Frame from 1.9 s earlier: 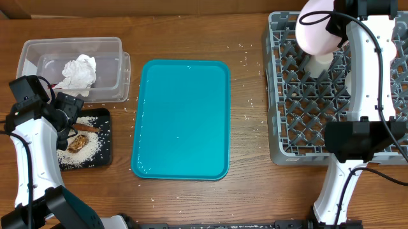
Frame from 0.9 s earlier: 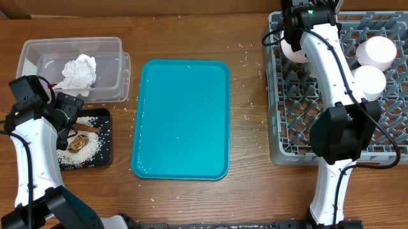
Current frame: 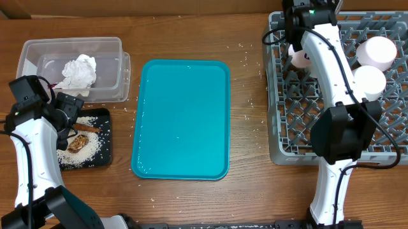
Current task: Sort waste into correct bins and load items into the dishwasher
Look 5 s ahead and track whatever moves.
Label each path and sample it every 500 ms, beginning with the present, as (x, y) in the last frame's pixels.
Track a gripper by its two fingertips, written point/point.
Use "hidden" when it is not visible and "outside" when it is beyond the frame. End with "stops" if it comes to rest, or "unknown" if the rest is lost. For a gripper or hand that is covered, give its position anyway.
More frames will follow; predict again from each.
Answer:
robot's right gripper: (331, 41)/(331, 41) (298, 46)/(325, 57) (321, 62)/(360, 83) (312, 120)/(347, 141) (309, 120)/(344, 141) (297, 99)/(328, 118) (285, 97)/(315, 104) (282, 117)/(310, 116) (287, 127)/(315, 124) (280, 134)/(312, 126) (279, 135)/(312, 125)

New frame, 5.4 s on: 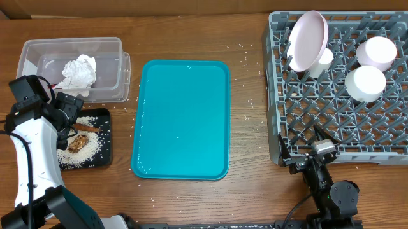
robot's left gripper: (65, 138)/(76, 107) (65, 138)/(76, 107) (67, 139)/(82, 109) (90, 119)/(118, 103) (118, 130)/(149, 129) (118, 138)/(149, 138) (121, 133)/(154, 137) (119, 133)/(153, 136) stops

